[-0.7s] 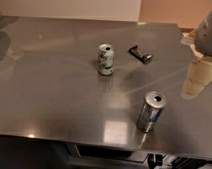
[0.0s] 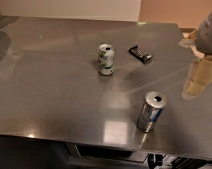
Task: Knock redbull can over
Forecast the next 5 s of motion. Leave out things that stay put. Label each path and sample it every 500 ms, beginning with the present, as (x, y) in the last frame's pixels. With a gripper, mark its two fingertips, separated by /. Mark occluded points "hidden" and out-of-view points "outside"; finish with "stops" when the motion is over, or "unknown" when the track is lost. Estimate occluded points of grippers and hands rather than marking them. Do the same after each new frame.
silver and blue Red Bull can: (151, 112) (151, 112) (151, 112) (151, 112) (151, 112) (151, 109) (151, 100) (153, 93) (155, 92) (157, 92) (158, 94)
robot gripper: (180, 44)/(186, 98) (173, 56)/(182, 113) (167, 68)/(178, 128) (160, 75)/(165, 133) (153, 83)/(153, 130) (148, 90)/(146, 114) (150, 83)/(146, 102) (150, 77)/(148, 95) (151, 76)/(150, 95) (151, 78)/(152, 97) (150, 83)/(151, 101)

